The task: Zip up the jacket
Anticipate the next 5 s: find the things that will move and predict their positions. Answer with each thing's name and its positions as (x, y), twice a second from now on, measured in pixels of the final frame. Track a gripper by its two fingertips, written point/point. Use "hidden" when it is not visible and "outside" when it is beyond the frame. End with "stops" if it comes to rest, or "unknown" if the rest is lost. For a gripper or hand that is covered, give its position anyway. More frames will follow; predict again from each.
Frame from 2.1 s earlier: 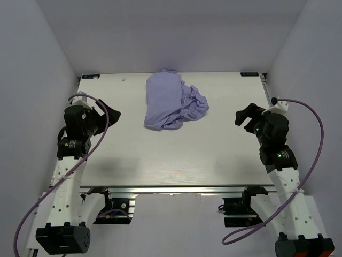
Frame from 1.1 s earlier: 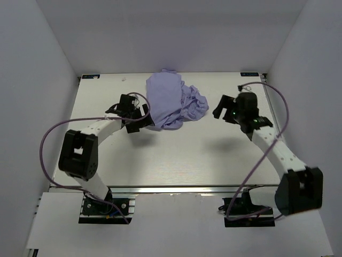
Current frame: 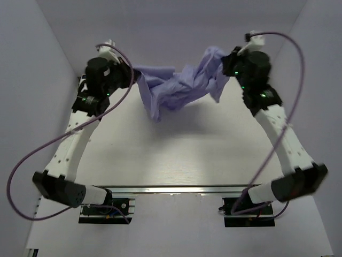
lavender jacket: (181, 85) (181, 90) (176, 115) (174, 158) (175, 162) (175, 162) (175, 154) (177, 139) (175, 138) (173, 136) (166, 130)
robot's left gripper: (139, 72)/(139, 72) (106, 46)/(106, 46) (80, 59)/(80, 59) (124, 123)/(125, 122) (120, 119)/(136, 111) (151, 122)/(164, 120) (165, 119)/(165, 119) (168, 96)/(181, 94) (151, 118)/(165, 115) (144, 149)/(158, 143) (143, 96)/(155, 90)
robot's right gripper: (223, 59)/(223, 59) (267, 45)/(267, 45) (308, 53)/(308, 53) (240, 121)/(242, 121) (233, 126)/(249, 133) (225, 152)/(240, 160) (215, 140)/(222, 146) (217, 118)/(231, 123) (220, 110)/(235, 115) (217, 132)/(231, 136) (170, 175)/(182, 166)

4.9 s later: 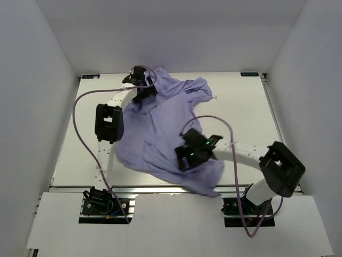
lavender jacket: (167, 130) (158, 124) (158, 124) (158, 122) (164, 117) (168, 119) (168, 119) (168, 119) (166, 118) stops
robot's left gripper: (142, 102)/(155, 96) (135, 85)/(150, 80) (123, 137)/(138, 130) (125, 129)/(140, 123) (144, 94)/(157, 91) (142, 91)/(156, 87) (102, 136)/(114, 124) (95, 157)/(104, 143) (96, 155)/(104, 140) stops
robot's right gripper: (180, 169)/(194, 164) (161, 150)/(173, 140) (185, 104)/(200, 102) (186, 116)/(199, 114) (187, 158)/(201, 156) (197, 125)/(212, 125) (225, 126)/(238, 132) (228, 132)/(228, 132) (190, 136)/(190, 136) (174, 157)/(187, 148) (190, 158)/(203, 154)

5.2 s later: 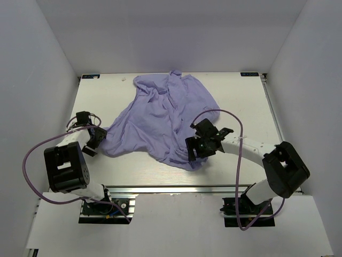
robot's left gripper: (95, 153)/(104, 138) (97, 151)/(105, 137) (98, 151)/(106, 136) (97, 150)/(105, 135) (100, 147)/(109, 132) (99, 145)/(108, 130) (99, 143)/(108, 128) (98, 141)/(108, 126) (98, 140)/(108, 126) (97, 140)/(107, 126) (93, 148)/(103, 134)
robot's right gripper: (189, 160)/(201, 157) (191, 155)/(191, 155) (171, 186)/(175, 177) (165, 169)/(175, 157) (175, 160)/(184, 153) (177, 162)/(183, 156) (177, 162)/(177, 162) (141, 170)/(149, 161) (167, 174)/(178, 165) (178, 157)/(189, 154) (203, 142)/(203, 142)

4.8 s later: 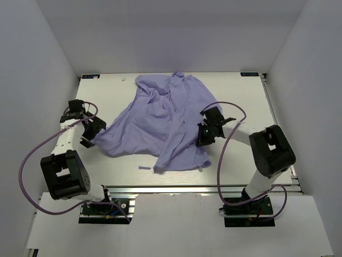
lavender jacket: (164, 123) (168, 122) (169, 122) (176, 119) (175, 123) (175, 123) (175, 123) (176, 123) (178, 123) stops
robot's left gripper: (93, 144)/(104, 130) (94, 155)/(104, 141) (105, 145)/(105, 145) (145, 144)/(145, 144) (158, 168)/(177, 169) (123, 130)/(138, 121) (126, 127)/(137, 121) (132, 120)/(132, 120) (140, 100)/(140, 100) (166, 109)/(180, 108) (157, 96)/(173, 93)
robot's right gripper: (197, 145)/(197, 145) (206, 140)/(206, 140) (204, 131)/(211, 132) (208, 138)/(215, 139) (202, 147)/(214, 146) (172, 165)/(182, 157) (148, 177)/(157, 168) (153, 170)/(153, 170) (148, 162)/(148, 162) (165, 176)/(174, 171) (176, 160)/(186, 156)

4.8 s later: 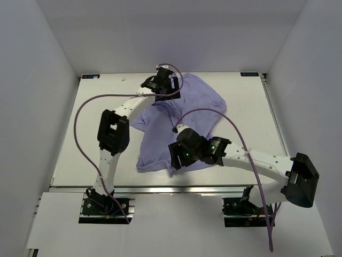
lavender jacket: (180, 123) (180, 123) (181, 123) (181, 114) (180, 109) stops
robot's left gripper: (162, 99)/(177, 97) (158, 123)/(173, 119) (152, 141)/(164, 139) (151, 131)/(157, 129) (144, 121)/(159, 116) (138, 118)/(154, 113) (135, 142)/(150, 136) (136, 142)/(151, 136) (139, 144)/(154, 140) (156, 146)/(172, 149) (161, 152)/(162, 152)
robot's right gripper: (171, 165)/(182, 160) (187, 162)/(191, 160) (204, 166)/(208, 166) (205, 151)/(208, 151) (202, 143)/(208, 143) (187, 149)/(197, 144) (189, 151)/(199, 146) (188, 153)/(197, 149) (190, 149)/(190, 149) (193, 151)/(193, 151) (194, 152)/(194, 152)

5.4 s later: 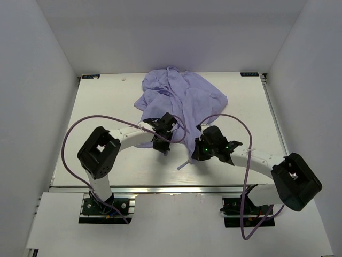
robot's left gripper: (165, 152)/(165, 152) (175, 136)/(175, 136) (175, 127)/(175, 127) (177, 125)/(177, 125) (182, 128)/(182, 128) (181, 128)/(181, 128) (178, 127)/(178, 127) (177, 125)/(177, 125) (177, 125)/(177, 125) (177, 125)/(177, 125) (176, 128)/(176, 128)
robot's right gripper: (192, 156)/(192, 156) (187, 139)/(187, 139) (190, 133)/(190, 133) (188, 131)/(188, 131) (188, 119)/(188, 119) (190, 114)/(190, 114) (190, 126)/(190, 126) (188, 129)/(188, 129) (186, 129)/(186, 129) (186, 127)/(186, 127) (186, 125)/(186, 125)

